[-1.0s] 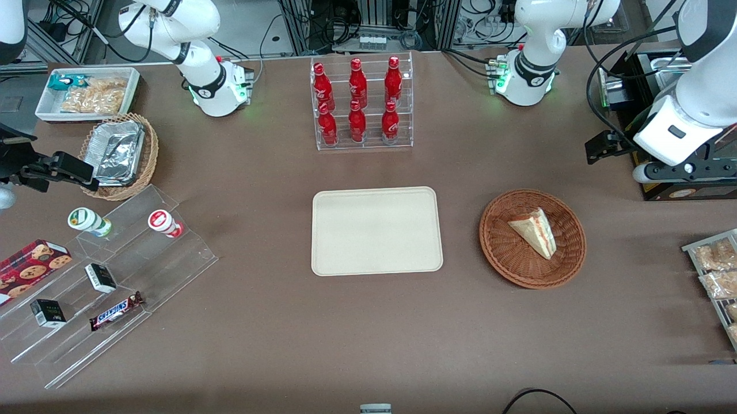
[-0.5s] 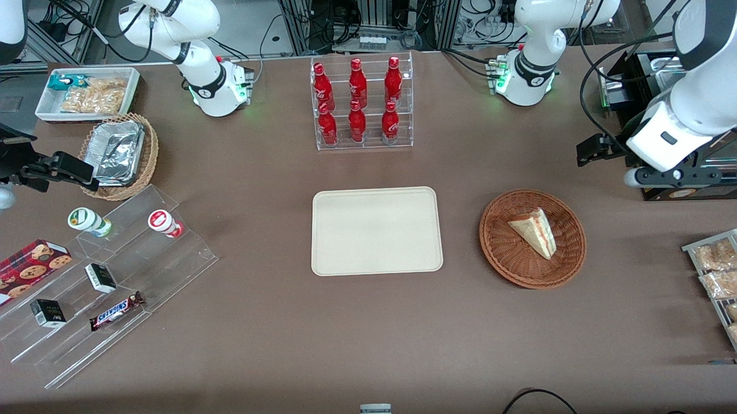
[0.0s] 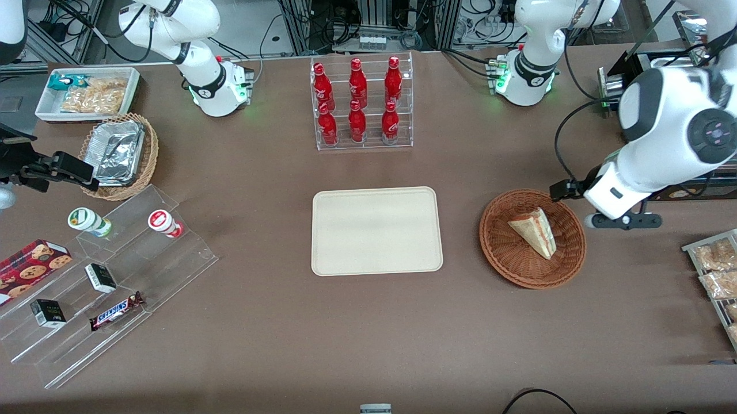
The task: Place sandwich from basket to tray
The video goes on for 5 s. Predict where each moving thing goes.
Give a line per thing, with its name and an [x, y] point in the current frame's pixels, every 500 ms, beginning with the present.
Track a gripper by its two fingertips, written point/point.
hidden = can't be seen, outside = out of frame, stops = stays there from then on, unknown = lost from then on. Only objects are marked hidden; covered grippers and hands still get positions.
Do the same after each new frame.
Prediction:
triangular sandwich: [534, 232] [534, 232] [534, 232] [534, 232] [539, 234] [524, 241] [461, 245] [394, 236] [380, 232] [375, 230] [373, 229]
gripper: [555, 198]/[594, 197] [537, 216]/[569, 211] [533, 229]/[556, 210] [524, 235]/[540, 213] [527, 226]/[534, 218] [531, 224]/[536, 222] [447, 227]/[452, 226] [388, 218]/[393, 217] [370, 215]/[375, 214] [360, 222]/[387, 219] [390, 234]/[424, 225]

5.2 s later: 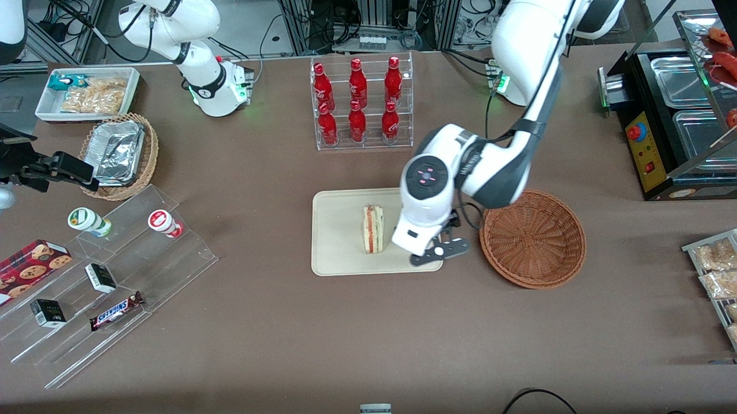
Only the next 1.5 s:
gripper: [410, 241]/[443, 231] [470, 235]/[506, 228] [534, 209]/[573, 206] [587, 182]/[630, 187]

